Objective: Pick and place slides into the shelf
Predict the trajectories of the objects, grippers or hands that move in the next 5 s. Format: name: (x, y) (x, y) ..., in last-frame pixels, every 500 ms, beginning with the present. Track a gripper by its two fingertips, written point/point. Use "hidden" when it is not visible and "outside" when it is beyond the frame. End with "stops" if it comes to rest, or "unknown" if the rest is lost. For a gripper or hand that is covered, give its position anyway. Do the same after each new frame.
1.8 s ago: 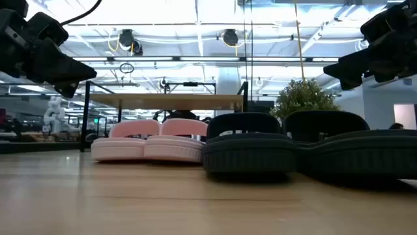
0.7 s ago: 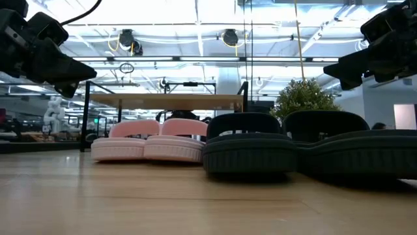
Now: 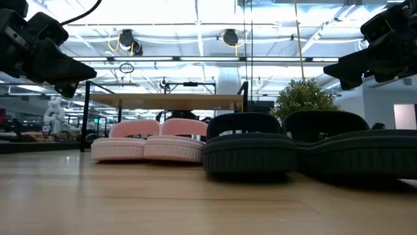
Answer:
robot's left gripper: (95, 74)/(93, 72) (96, 69)/(94, 67) (101, 49)/(99, 46) (101, 40)/(99, 37) (87, 11)/(84, 7) (107, 35)/(106, 33) (128, 95)/(128, 95) (140, 110)/(140, 112) (138, 117)/(138, 118) (139, 112)/(139, 119) (136, 119)/(136, 127)
robot's right gripper: (338, 65)/(325, 73) (335, 41)/(323, 55) (338, 9)/(324, 26) outside/(324, 9) outside outside outside/(300, 1) (302, 7)/(295, 14) (299, 17)/(293, 23) stops

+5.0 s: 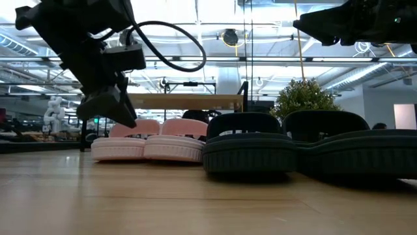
pink slide sandal: (125, 141) (124, 141) (122, 140) (112, 97) (123, 27) (128, 16) (125, 40) (127, 60) (128, 81) (124, 85) (122, 86)
robot's left gripper: (136, 119)/(136, 127) (135, 123)/(135, 130) (133, 136)/(133, 137) (132, 106)/(132, 106) (133, 3)/(133, 3) (130, 17)/(130, 17) (126, 35)/(126, 35) (135, 62)/(135, 62) (132, 77)/(132, 77) (130, 83)/(130, 83) (126, 84)/(126, 84)

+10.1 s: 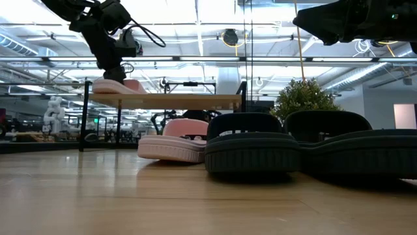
robot's left gripper: (122, 82)/(123, 86) (127, 81)/(129, 84) (129, 82)/(131, 85) (129, 82)/(131, 85) (125, 62)/(131, 69) (124, 16)/(128, 17) (121, 6)/(125, 6) stops
robot's right gripper: (297, 13)/(293, 20) (297, 13)/(293, 20) (297, 13)/(293, 20) (297, 13)/(293, 20) (297, 13)/(293, 20) (286, 5)/(279, 14) (192, 52)/(195, 51) (182, 100)/(189, 96) (181, 113)/(187, 109) (186, 118)/(193, 113) (198, 132)/(203, 126)

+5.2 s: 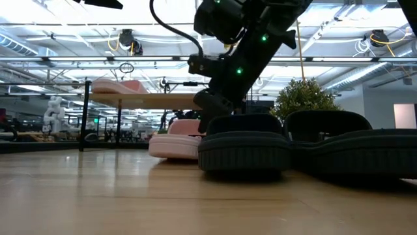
pink slide sandal: (182, 141) (184, 141) (187, 140) (187, 140) (189, 140) (193, 140) (179, 108) (157, 59) (166, 53) (166, 62) (160, 69)
black slide sandal: (244, 144) (244, 144) (244, 144) (244, 144) (244, 144) (244, 144) (251, 144) (268, 144) stops
black slide sandal: (357, 147) (357, 147) (357, 147) (357, 147) (357, 147) (357, 147) (366, 147) (374, 146) stops
robot's left gripper: (120, 7)/(124, 8) (120, 7)/(124, 8) (119, 13)/(122, 14) (119, 13)/(122, 14) (119, 13)/(122, 14) (119, 13)/(122, 14) (119, 13)/(122, 14) (117, 14)/(122, 16) (101, 15)/(110, 22) stops
robot's right gripper: (202, 130)/(206, 126) (183, 99)/(183, 99) (179, 106)/(181, 104) (191, 121)/(195, 114) (203, 132)/(206, 125) (210, 139)/(213, 135) (184, 112)/(184, 112) (166, 32)/(166, 32) (181, 54)/(181, 54) (173, 46)/(173, 46) (165, 64)/(166, 64)

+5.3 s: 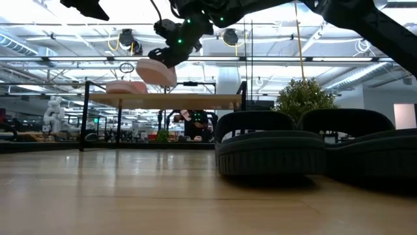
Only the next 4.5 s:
pink slide sandal: (156, 73) (160, 81) (160, 83) (159, 85) (157, 87) (153, 86) stops
robot's right gripper: (166, 68)/(166, 68) (170, 77)/(170, 77) (170, 79)/(170, 79) (166, 86)/(167, 86) (166, 84)/(166, 84) (161, 84)/(162, 84) (158, 84)/(160, 83) (152, 79)/(160, 78) stops

